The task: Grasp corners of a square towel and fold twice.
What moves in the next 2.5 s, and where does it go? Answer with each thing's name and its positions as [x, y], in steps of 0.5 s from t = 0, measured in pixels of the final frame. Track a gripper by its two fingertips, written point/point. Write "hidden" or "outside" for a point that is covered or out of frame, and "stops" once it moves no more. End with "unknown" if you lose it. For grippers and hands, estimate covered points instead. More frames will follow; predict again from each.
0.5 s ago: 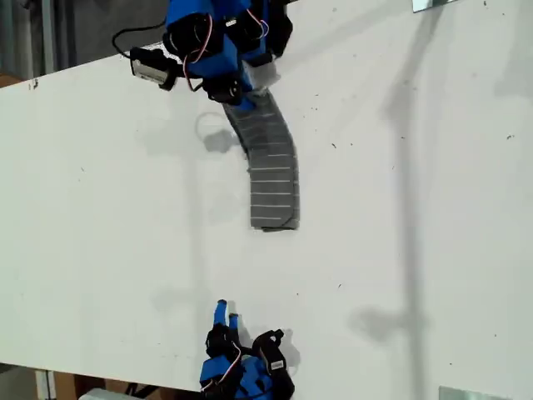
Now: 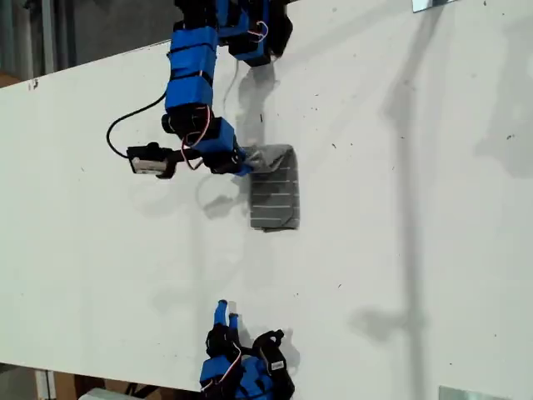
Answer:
robot's left gripper: [233, 311]/[227, 302] [233, 311]/[227, 302] [233, 311]/[227, 302] [233, 311]/[227, 302] [234, 311]/[229, 302] [250, 307]/[247, 298]
robot's right gripper: [244, 170]/[244, 170] [254, 202]/[253, 201] [256, 209]/[252, 198] [246, 200]/[240, 184] [246, 143]/[248, 127] [261, 119]/[267, 102]

